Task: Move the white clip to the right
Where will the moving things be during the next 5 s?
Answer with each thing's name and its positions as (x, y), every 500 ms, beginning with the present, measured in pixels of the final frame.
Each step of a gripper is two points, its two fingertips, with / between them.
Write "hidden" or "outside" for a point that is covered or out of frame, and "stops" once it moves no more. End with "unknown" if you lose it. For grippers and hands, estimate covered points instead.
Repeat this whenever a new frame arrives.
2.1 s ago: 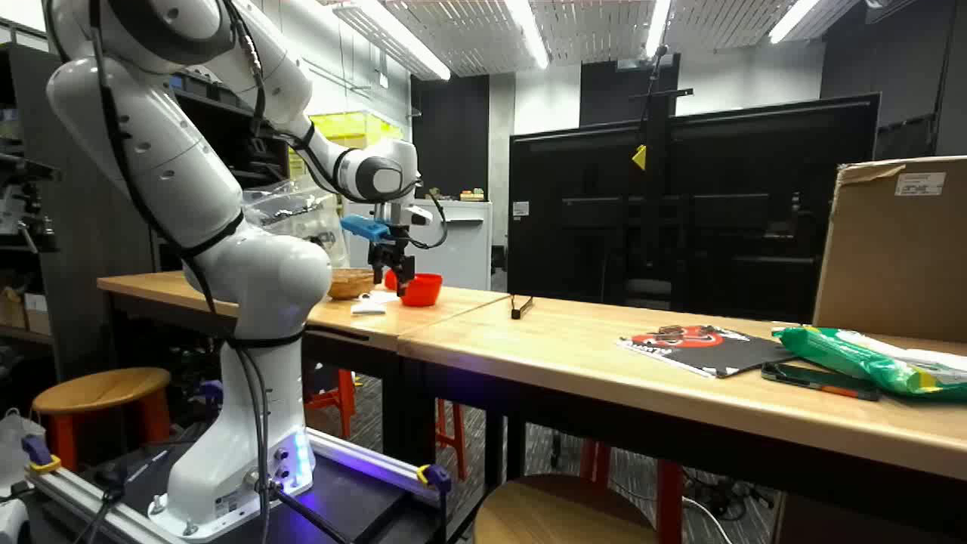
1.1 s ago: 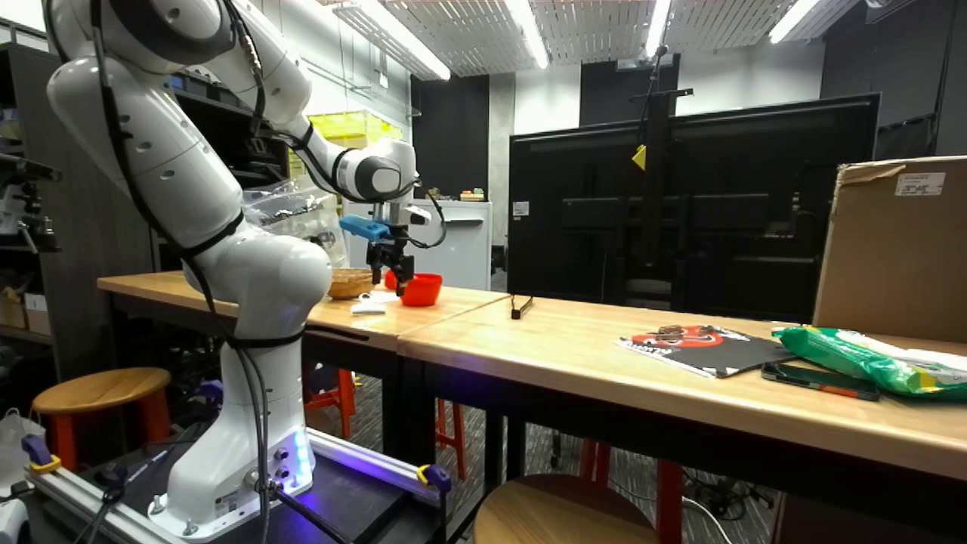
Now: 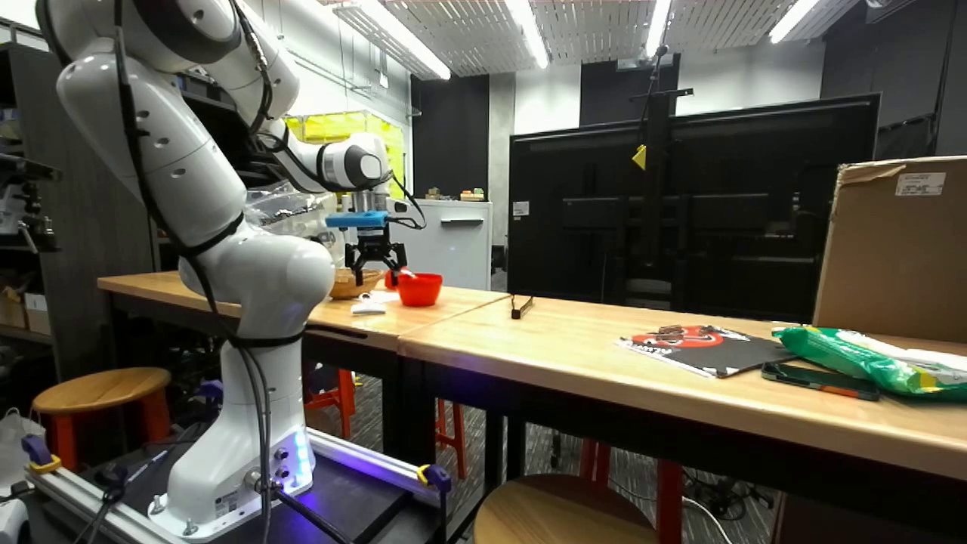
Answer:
gripper: (394, 286)/(362, 286) (391, 290)/(357, 291) (386, 290)/(352, 292) (371, 297)/(337, 297) (369, 299)/(343, 299) (364, 298)/(358, 298) (361, 297)/(361, 297) (363, 297)/(362, 297) (364, 295)/(363, 295) (367, 294)/(359, 294) (375, 288)/(351, 290)

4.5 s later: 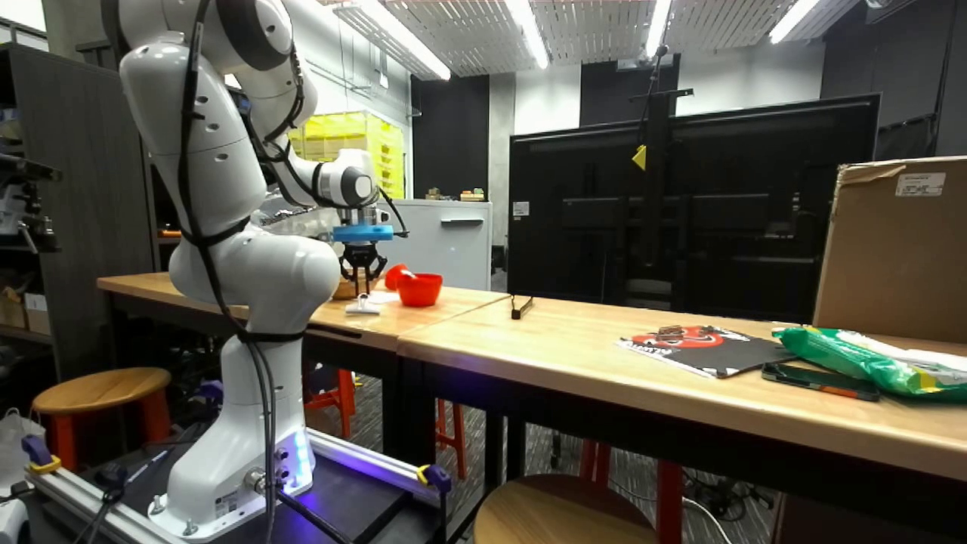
white clip: (363, 307) (363, 307) (363, 307) (363, 307) (363, 307) (363, 307) (363, 307) (364, 307) (375, 303) (394, 294) (410, 286)
gripper: (367, 293)/(359, 294) (376, 287)/(350, 289) (378, 293)/(344, 295) (379, 298)/(344, 299) (380, 297)/(346, 299) (378, 302)/(345, 303) (375, 306)/(352, 307) (372, 307)/(360, 307) (382, 305)/(369, 305) (407, 292)/(395, 292) (427, 286)/(417, 283)

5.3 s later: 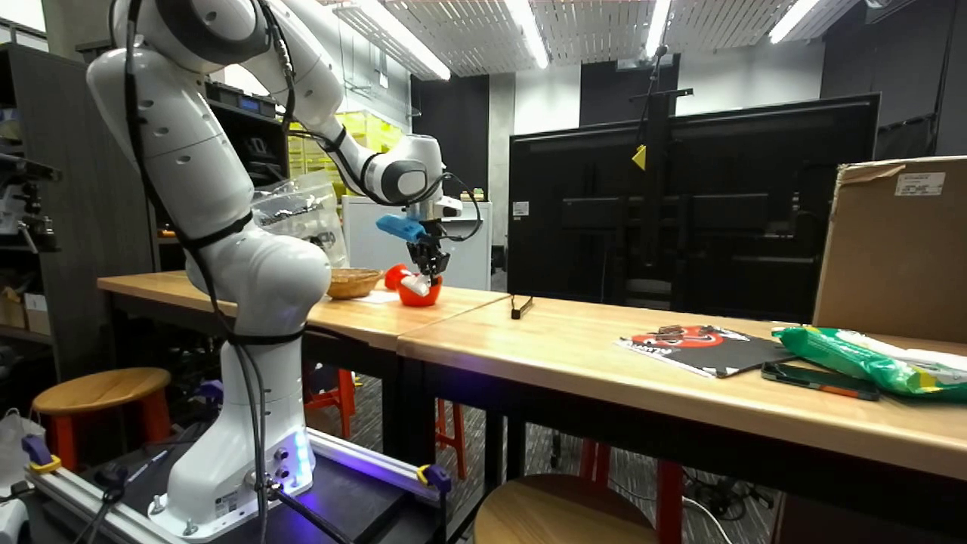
white clip: (417, 284) (428, 285) (440, 285) (439, 296) (423, 291) (416, 284) (418, 286) (423, 297) (435, 306) (442, 311) (443, 313)
gripper: (434, 285)/(426, 281) (443, 281)/(438, 275) (455, 289)/(455, 281) (456, 302)/(460, 295) (435, 300)/(442, 295) (429, 289)/(435, 285) (430, 293)/(437, 289) (434, 304)/(440, 301) (446, 314)/(452, 311) (452, 317)/(461, 312) (447, 313)/(462, 304)

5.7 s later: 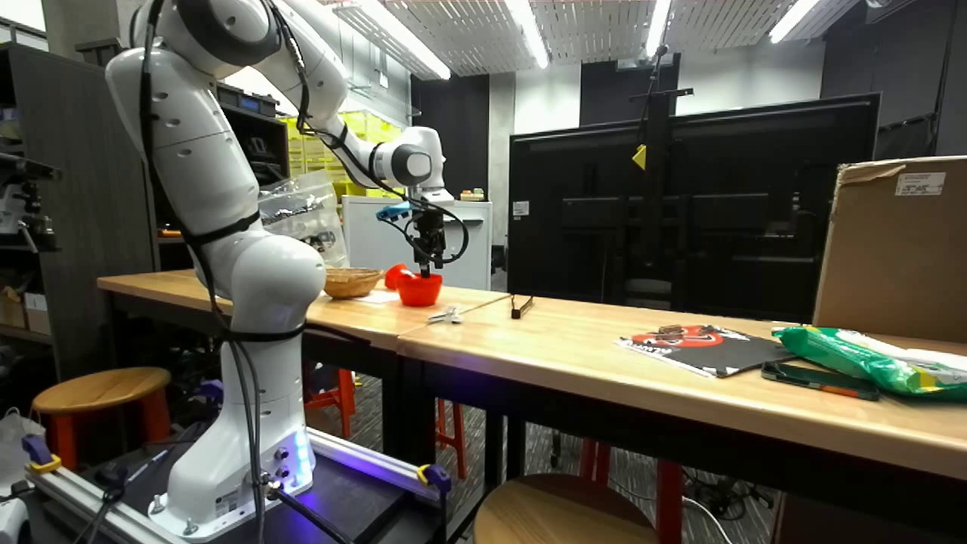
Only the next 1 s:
gripper: (426, 278)/(438, 269) (416, 267)/(419, 255) (417, 266)/(419, 255)

